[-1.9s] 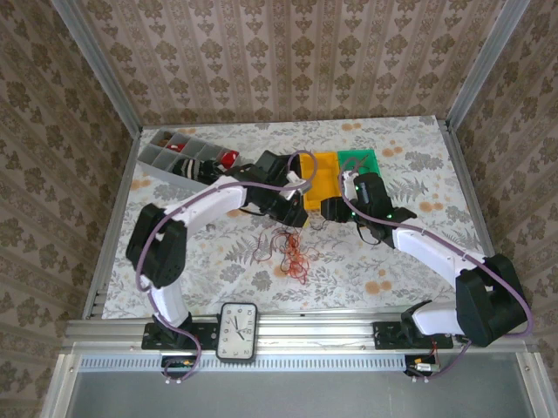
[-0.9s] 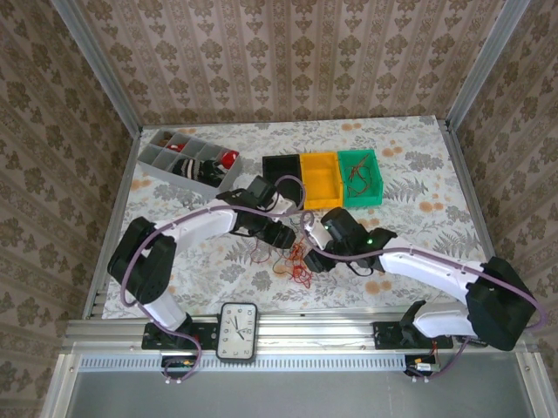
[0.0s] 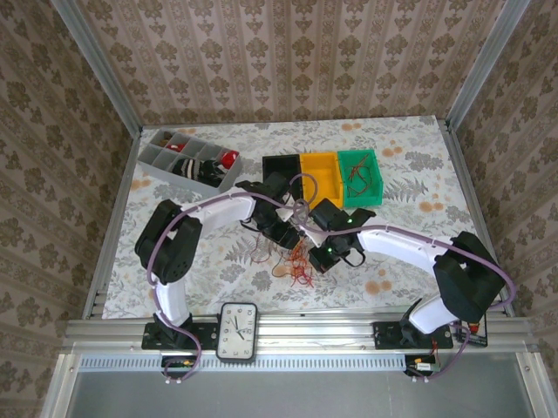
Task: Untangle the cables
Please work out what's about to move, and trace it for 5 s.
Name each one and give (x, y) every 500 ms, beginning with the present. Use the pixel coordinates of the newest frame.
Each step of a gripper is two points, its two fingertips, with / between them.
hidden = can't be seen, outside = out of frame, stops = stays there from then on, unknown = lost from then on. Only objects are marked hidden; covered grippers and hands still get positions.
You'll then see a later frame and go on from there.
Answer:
red cable: (300, 267) (318, 250) (336, 233) (344, 224) (340, 226) (338, 229) (348, 228) (369, 223) (386, 227) (389, 203) (371, 187)
red cable: (271, 245) (277, 243) (283, 242) (278, 241) (273, 241) (273, 241) (273, 241) (245, 253) (236, 256) stops
black cable: (289, 239) (296, 235) (303, 232) (303, 231) (306, 234) (313, 239) (312, 238) (293, 236) (270, 240) stops
black cable: (293, 232) (295, 229) (297, 227) (296, 226) (298, 229) (303, 231) (303, 231) (312, 227) (308, 221) stops
orange cable bundle: (293, 260) (303, 247) (313, 234) (320, 227) (325, 229) (326, 232) (323, 233) (292, 230) (274, 229) (275, 230) (282, 228)
robot's left gripper: (284, 241)/(294, 246) (290, 240)/(290, 240) (287, 237)/(287, 237) (271, 234)/(271, 234) (287, 225)/(299, 233) (320, 224)/(328, 234) (324, 233)/(324, 233) (271, 233)/(271, 233) (261, 231)/(261, 231) (259, 232)/(259, 232) (275, 231)/(275, 231)
robot's right gripper: (315, 265)/(315, 264) (335, 224)/(335, 224) (372, 215)/(372, 215) (391, 214)/(391, 214) (363, 216)/(363, 216) (354, 220)/(354, 220) (370, 215)/(370, 215) (394, 218)/(394, 218) (399, 217)/(399, 217) (406, 205)/(406, 205) (382, 160)/(383, 160)

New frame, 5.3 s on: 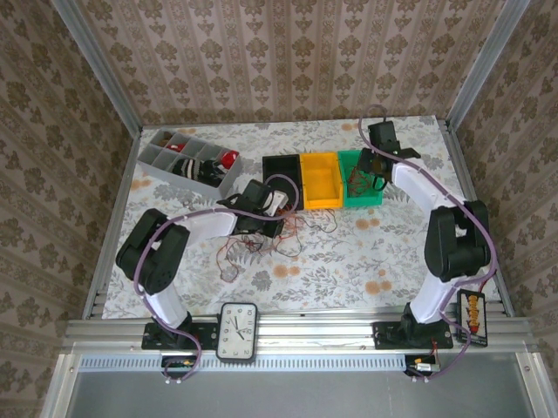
red cable: (235, 255) (239, 252) (246, 250) (247, 249) (250, 249) (260, 249) (267, 242) (274, 220) (277, 216) (280, 220) (282, 223)
black cable: (272, 242) (283, 243) (291, 244) (291, 244) (292, 244) (296, 246) (297, 246) stops
orange cable bundle: (287, 226) (302, 228) (307, 229) (307, 229) (307, 229) (307, 229) (306, 230) (304, 233) (301, 234) (297, 235) (296, 236)
robot's left gripper: (280, 227)/(280, 227) (301, 221)/(312, 230) (234, 231)/(253, 235) (230, 236)/(251, 240) (239, 233)/(257, 238) (257, 239)/(266, 243) (261, 233)/(261, 233) (267, 217)/(267, 217) (273, 210)/(273, 210) (277, 213)/(277, 213) (280, 218)/(280, 218)
robot's right gripper: (366, 162)/(379, 165) (368, 184)/(382, 187) (355, 190)/(368, 192) (353, 191)/(366, 193) (353, 191)/(367, 194) (353, 191)/(367, 194) (330, 202)/(343, 201) (311, 216)/(323, 213) (305, 214)/(315, 210) (294, 227)/(301, 221) (292, 217)/(294, 216)

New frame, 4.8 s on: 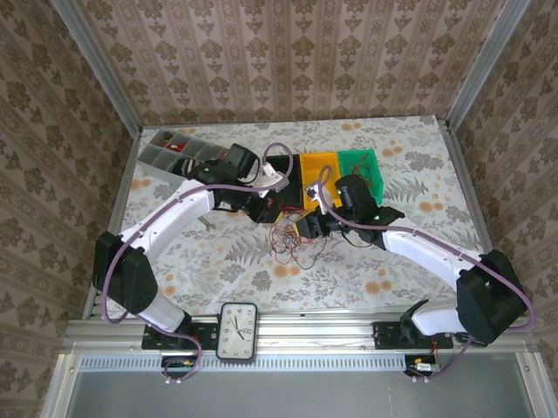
red cable: (282, 224) (282, 222) (282, 223) (282, 223) (281, 222) (269, 216) (236, 216) (284, 177) (320, 169) (349, 171) (361, 169)
black cable: (301, 246) (301, 246) (301, 246) (301, 246) (301, 246) (305, 246) (348, 244) (358, 243) stops
black cable: (308, 227) (308, 227) (308, 227) (308, 227) (308, 227) (308, 233) (336, 239) (343, 240) stops
orange cable bundle: (296, 236) (297, 236) (297, 236) (297, 236) (297, 236) (304, 233) (322, 234) stops
robot's left gripper: (280, 217)/(280, 217) (280, 218)/(280, 218) (280, 218)/(280, 218) (280, 218)/(280, 218) (280, 218)/(280, 218) (260, 203)/(260, 203) (229, 200)/(229, 200) (262, 173)/(262, 173) (345, 151)/(345, 151) (352, 151)/(359, 153) (333, 153)/(350, 160)
robot's right gripper: (294, 225)/(300, 220) (292, 216)/(297, 213) (299, 223)/(305, 219) (296, 225)/(304, 221) (289, 223)/(294, 220) (325, 216)/(325, 216) (386, 225)/(386, 225) (396, 234)/(396, 234) (389, 232)/(389, 232) (384, 229)/(384, 229) (383, 227)/(383, 227)

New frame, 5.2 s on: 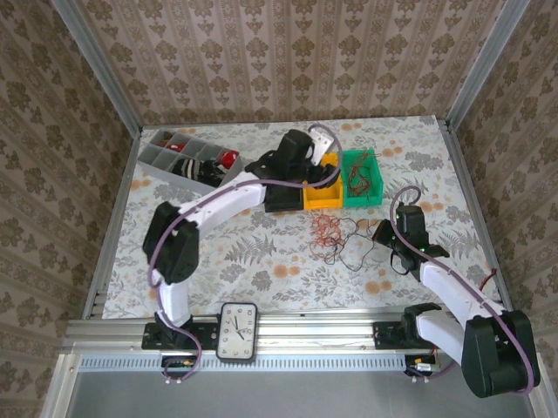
black cable: (358, 243) (358, 243) (357, 243) (369, 244) (372, 224) (374, 199) (400, 180) (415, 202) (386, 215) (383, 224) (382, 223)
black cable: (343, 240) (343, 240) (341, 241) (336, 239) (333, 229) (331, 217) (328, 215) (340, 217) (332, 221) (339, 223) (341, 226)
orange cable bundle: (326, 235) (326, 237) (323, 239) (297, 244) (283, 239) (271, 232) (261, 230) (269, 229) (293, 237) (289, 238) (288, 239)
robot's left gripper: (321, 161)/(336, 171) (318, 216)/(329, 229) (321, 222)/(321, 222) (270, 237)/(270, 237) (241, 228)/(241, 228) (229, 228)/(229, 228) (227, 227)/(227, 227) (233, 226)/(235, 226) (275, 209)/(290, 221) (336, 213)/(345, 227) (347, 224)/(349, 228)
robot's right gripper: (382, 227)/(382, 227) (381, 224)/(381, 225) (387, 220)/(387, 220) (427, 223)/(427, 223) (441, 218)/(441, 218) (434, 164)/(434, 165) (491, 122)/(491, 122) (497, 155)/(497, 155) (413, 193)/(413, 193) (409, 198)/(409, 198) (405, 198)/(405, 198)

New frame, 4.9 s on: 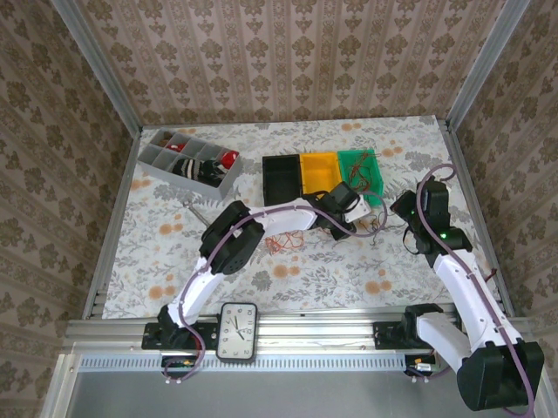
black cable: (382, 224) (383, 219) (423, 226) (404, 179) (342, 166) (324, 171) stops
black cable: (343, 226) (332, 228) (288, 228) (279, 227) (279, 227) (279, 227) (281, 226) (289, 224) (299, 220) (298, 225) (297, 228)
orange cable bundle: (289, 239) (287, 241) (249, 253) (243, 254) (243, 254) (243, 254) (244, 253) (251, 250) (262, 247) (263, 250) (266, 250)
robot's left gripper: (345, 222)/(349, 230) (329, 227)/(329, 227) (269, 238)/(269, 238) (275, 232)/(275, 232) (272, 232)/(272, 232) (273, 232)/(273, 232) (274, 232)/(274, 232) (303, 214)/(313, 223) (262, 222)/(279, 231) (253, 235)/(268, 242) (261, 238)/(268, 241)
robot's right gripper: (405, 198)/(405, 198) (415, 199)/(415, 199) (445, 204)/(445, 204) (412, 150)/(413, 150) (339, 131)/(339, 131) (327, 153)/(331, 154) (326, 160)/(337, 161) (337, 203)/(349, 204) (315, 221)/(326, 219) (295, 215)/(305, 213) (294, 222)/(304, 219)

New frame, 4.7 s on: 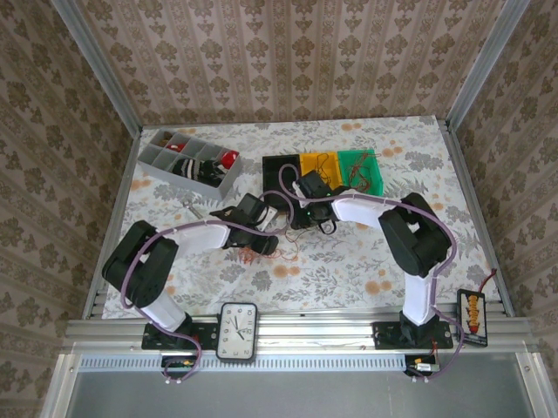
black cable: (297, 226) (297, 229) (297, 229) (297, 229) (299, 229) (306, 231) (312, 233) (309, 231) (329, 185) (359, 162) (432, 164)
orange cable bundle: (264, 251) (267, 250) (267, 250) (267, 250) (268, 250) (269, 250) (270, 250) (270, 250) (270, 247) (265, 240) (249, 230)
robot's left gripper: (257, 237)/(271, 244) (266, 239)/(266, 239) (267, 238)/(267, 238) (267, 238)/(267, 238) (268, 238)/(268, 238) (269, 238)/(269, 238) (269, 238)/(269, 238) (270, 237)/(270, 237) (270, 237)/(270, 237) (263, 231)/(263, 231) (236, 224)/(236, 224)
robot's right gripper: (294, 221)/(303, 219) (296, 226)/(306, 222) (297, 236)/(308, 231) (296, 239)/(307, 234) (303, 237)/(315, 230) (317, 225)/(332, 222) (307, 229)/(322, 226) (309, 225)/(312, 224) (334, 181)/(334, 181) (411, 127)/(411, 127) (457, 135)/(457, 135)

